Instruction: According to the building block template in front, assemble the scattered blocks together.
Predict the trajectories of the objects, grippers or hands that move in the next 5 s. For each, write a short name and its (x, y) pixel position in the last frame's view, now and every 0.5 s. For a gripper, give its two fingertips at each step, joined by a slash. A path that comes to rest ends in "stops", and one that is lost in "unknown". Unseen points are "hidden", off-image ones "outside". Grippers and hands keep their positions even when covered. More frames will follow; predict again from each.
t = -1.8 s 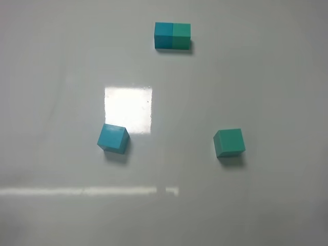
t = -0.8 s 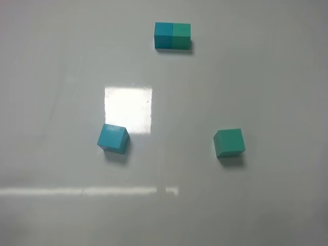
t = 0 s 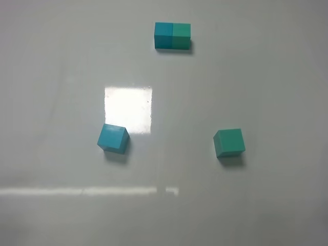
green cube: (229, 143) (229, 143) (229, 143) (229, 143) (229, 145) (229, 147) (228, 144) (219, 138) (181, 133) (151, 139) (139, 143)
black robot gripper: outside outside outside (263, 163)/(260, 109) (249, 164)/(244, 120) (234, 164)/(228, 130) (230, 158)/(224, 133) (216, 152)/(218, 127) (176, 144)/(185, 123) (145, 150)/(156, 129) (134, 155)/(144, 133)

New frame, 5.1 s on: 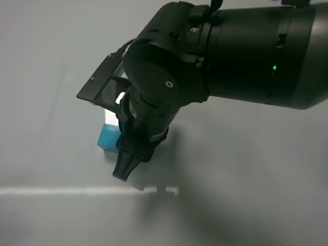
blue cube: (113, 139) (113, 139) (112, 139) (109, 139) (108, 138) (108, 138) (108, 138) (108, 138) (109, 137) (119, 127) (137, 116)
green cube: (137, 143) (135, 144) (133, 146) (130, 147) (129, 147) (129, 147) (129, 147) (129, 147) (130, 146) (138, 138) (158, 120)
black robot gripper: (133, 155)/(142, 133) (131, 156)/(140, 134) (128, 158)/(138, 136) (125, 158)/(135, 137) (118, 168)/(139, 128) (115, 169)/(140, 124) (113, 167)/(139, 122) (109, 162)/(134, 118) (112, 154)/(127, 129) (122, 143)/(135, 123) (146, 130)/(150, 108)

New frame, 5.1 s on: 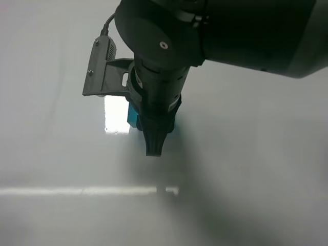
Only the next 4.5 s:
blue cube: (140, 114) (155, 98) stops
green cube: (161, 117) (176, 100) stops
black robot gripper: (150, 128)/(153, 106) (165, 111)/(168, 90) (162, 111)/(166, 90) (162, 113)/(167, 89) (169, 108)/(181, 73) (176, 102)/(195, 57) (253, 85)/(274, 42) outside outside outside

